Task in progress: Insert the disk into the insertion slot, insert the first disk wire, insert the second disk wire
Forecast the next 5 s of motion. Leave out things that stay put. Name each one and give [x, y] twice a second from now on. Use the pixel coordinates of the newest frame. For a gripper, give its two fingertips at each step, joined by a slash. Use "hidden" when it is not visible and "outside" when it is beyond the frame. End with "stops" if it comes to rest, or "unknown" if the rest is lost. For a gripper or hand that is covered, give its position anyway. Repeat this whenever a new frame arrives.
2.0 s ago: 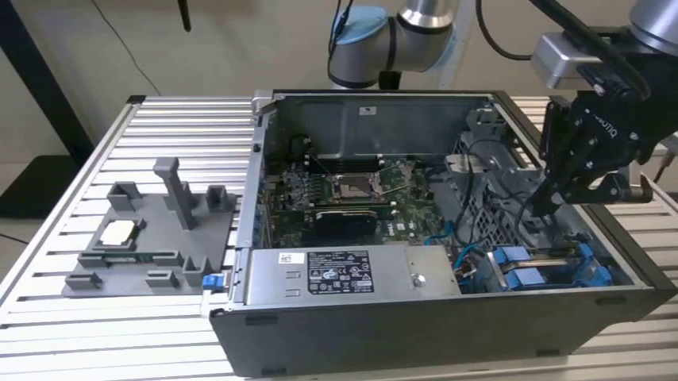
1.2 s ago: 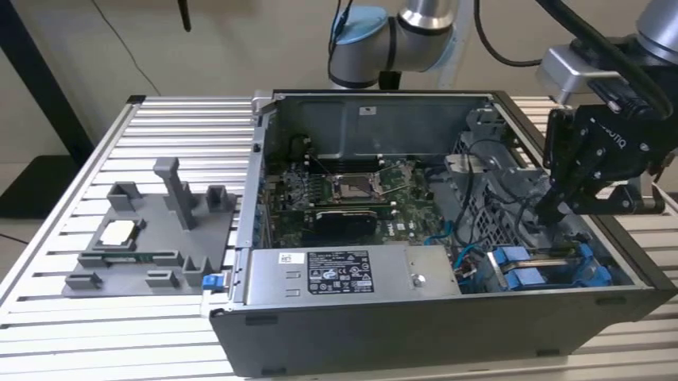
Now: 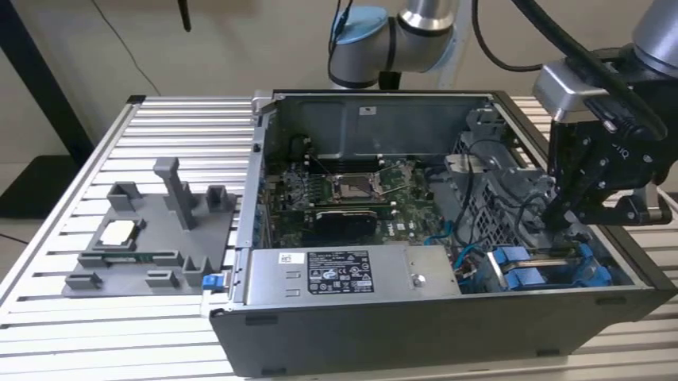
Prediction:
gripper: [555, 220]/[558, 225] [554, 227]/[557, 232] [555, 230]/[557, 235] [554, 232]/[557, 237] [552, 234]/[555, 239] [552, 234]/[555, 238] [551, 235]/[554, 240] stops

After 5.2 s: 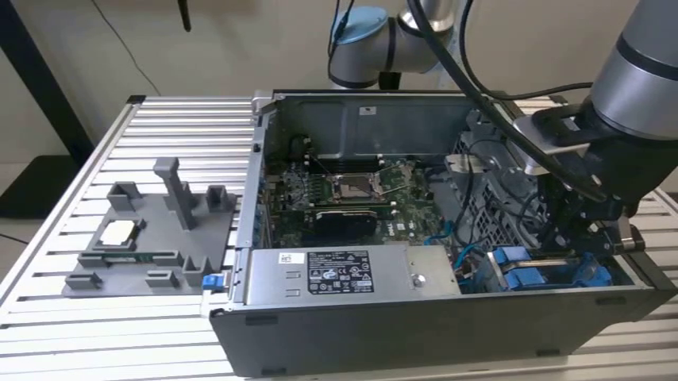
gripper: [550, 240]/[553, 244] [550, 240]/[553, 244] [551, 240]/[553, 245] [552, 243]/[555, 247] [552, 243]/[555, 247] [555, 239]/[557, 244] [553, 233]/[559, 243] [548, 220]/[557, 236] [546, 212]/[554, 228] [544, 200]/[552, 216] [546, 204]/[550, 212]

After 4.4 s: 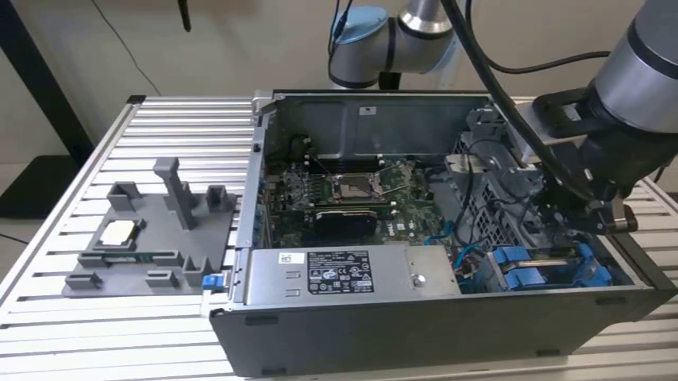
gripper: [545, 202]/[552, 217] [546, 204]/[550, 212] [547, 205]/[549, 210] [548, 213]/[550, 218] [551, 226]/[554, 231] [548, 227]/[551, 232] [543, 229]/[546, 234] [544, 233]/[547, 238] [549, 238]/[552, 242] stops

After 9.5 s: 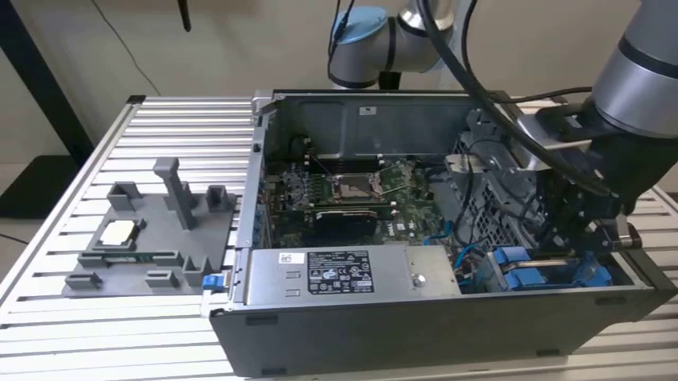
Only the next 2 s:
gripper: [547, 240]/[550, 245] [545, 242]/[548, 248] [551, 229]/[558, 240] [554, 228]/[561, 239] [558, 227]/[565, 238]

